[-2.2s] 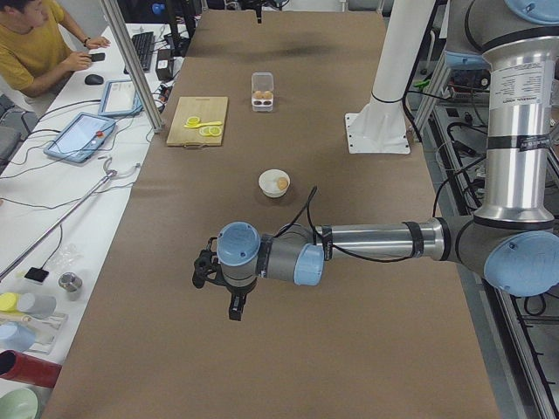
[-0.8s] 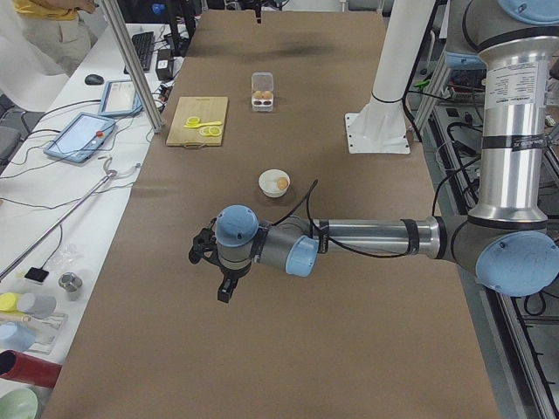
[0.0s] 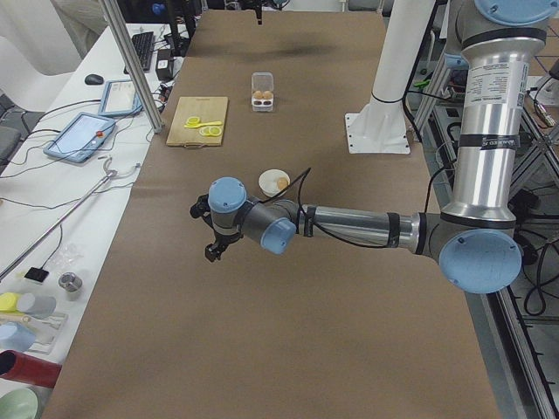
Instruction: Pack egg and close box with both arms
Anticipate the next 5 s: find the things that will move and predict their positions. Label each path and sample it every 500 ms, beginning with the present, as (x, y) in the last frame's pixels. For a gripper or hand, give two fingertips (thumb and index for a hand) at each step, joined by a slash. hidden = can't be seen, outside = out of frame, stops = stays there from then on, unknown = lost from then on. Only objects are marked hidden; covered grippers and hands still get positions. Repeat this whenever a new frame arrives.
robot's left gripper: (218, 260)/(239, 240) (222, 222)/(244, 207) (231, 189)/(252, 176) (241, 178)/(259, 168) (251, 177)/(269, 168) (260, 179)/(277, 171) (264, 182)/(281, 175) (264, 184)/(281, 178) (264, 184)/(282, 177) (268, 185)/(285, 178) (269, 187)/(286, 180)

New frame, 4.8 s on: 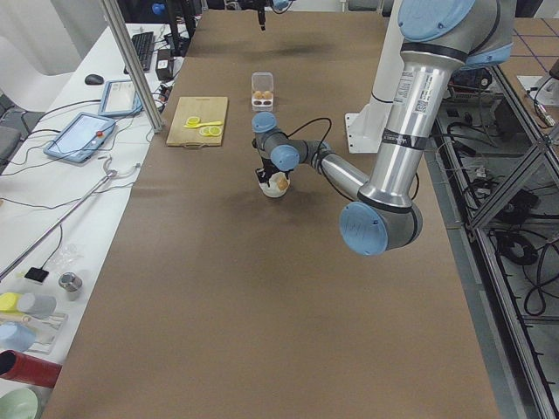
brown egg: (282, 183) (281, 184) (280, 184) (279, 185) (279, 181) (280, 177) (280, 172) (277, 155) (273, 136) (269, 118) (269, 102)
human hand on the left: outside outside outside outside outside outside outside (459, 93)/(466, 100) (482, 85)/(483, 97) (511, 77)/(504, 95) (534, 113)/(519, 124)
human hand on the right: outside outside outside outside outside outside outside outside outside (496, 106)/(480, 114) (518, 136)/(503, 135)
robot's left gripper: (269, 186)/(286, 179) (269, 188)/(286, 181) (269, 189)/(286, 182) (271, 190)/(284, 184) (273, 190)/(283, 186) (274, 184)/(284, 180) (275, 175)/(285, 171) (273, 159)/(282, 154) (269, 140)/(278, 135) (265, 123)/(274, 118) (265, 108)/(273, 102)

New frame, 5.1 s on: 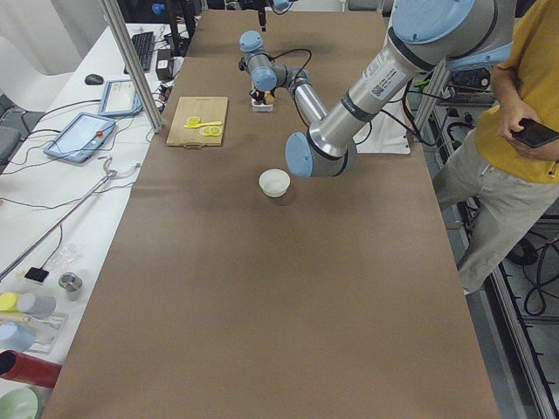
human hand on the left: (538, 121)/(522, 130) (545, 126)/(525, 129) (540, 103)/(521, 104) (533, 80)/(515, 80) (527, 60)/(511, 60) (531, 68)/(514, 67) (534, 76)/(518, 75) (539, 96)/(524, 90) (543, 116)/(530, 107) outside outside
human hand on the right: (522, 142)/(508, 140) (537, 147)/(524, 142) (537, 121)/(519, 119) (536, 92)/(512, 95) (536, 69)/(508, 75) (544, 82)/(517, 87) (552, 94)/(527, 99) (543, 121)/(525, 128) (533, 148)/(522, 157) (536, 149)/(526, 158) (539, 150)/(530, 159)

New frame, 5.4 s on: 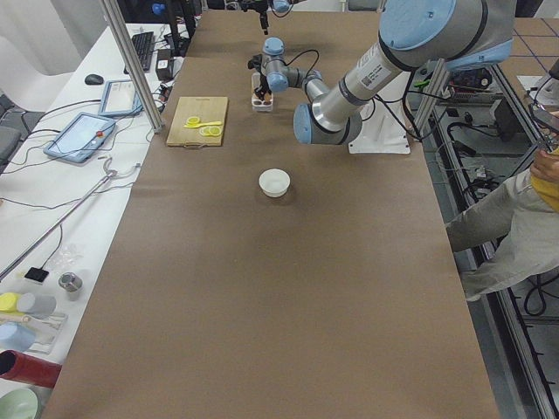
human hand on the right: (542, 151)/(533, 160) (545, 149)/(538, 158) (549, 147)/(544, 156) (552, 145)/(548, 155) outside outside outside outside outside outside outside
robot's left gripper: (262, 100)/(269, 95) (260, 101)/(270, 94) (259, 97)/(271, 88) (257, 100)/(270, 89) (253, 119)/(265, 106) (258, 135)/(271, 121) (257, 161)/(272, 147) (253, 188)/(269, 172) (257, 215)/(274, 197) (275, 249)/(292, 230) (285, 267)/(302, 247)
robot's right gripper: (267, 33)/(267, 25) (267, 33)/(267, 25) (267, 33)/(267, 26) (267, 33)/(267, 26) (265, 36)/(265, 31) (264, 43)/(265, 41) (267, 51)/(266, 51) (270, 62)/(270, 62) (268, 68)/(268, 68) (265, 71)/(265, 71) (263, 76)/(263, 76)

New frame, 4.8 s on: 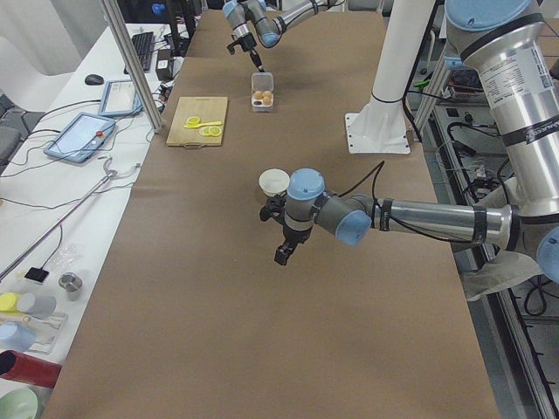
robot's left gripper: (283, 263)/(299, 243) (289, 274)/(305, 253) (301, 300)/(315, 276) (310, 315)/(322, 289) (311, 324)/(324, 297) (311, 327)/(323, 299) (310, 328)/(321, 300) (303, 319)/(313, 290) (300, 314)/(308, 286) (299, 315)/(308, 285) (298, 311)/(306, 282)
robot's right gripper: (263, 74)/(263, 74) (265, 79)/(265, 79) (266, 80)/(266, 80) (265, 81)/(265, 81) (262, 80)/(262, 80) (249, 68)/(248, 69) (242, 54)/(242, 52) (240, 41)/(239, 35) (244, 26)/(244, 18) (255, 17)/(254, 8) (273, 15)/(271, 5)

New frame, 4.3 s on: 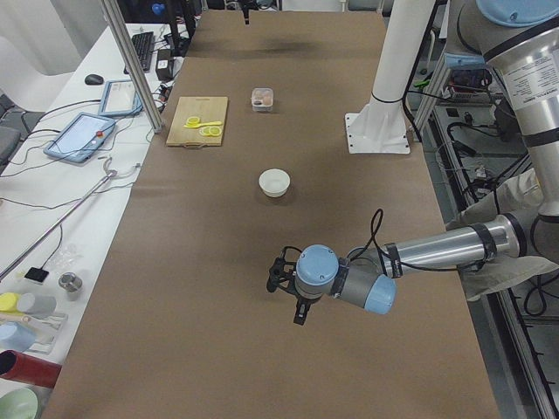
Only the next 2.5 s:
robot's right gripper: (249, 21)/(249, 13) (264, 16)/(263, 7) (281, 14)/(279, 4) (286, 13)/(285, 3) stops

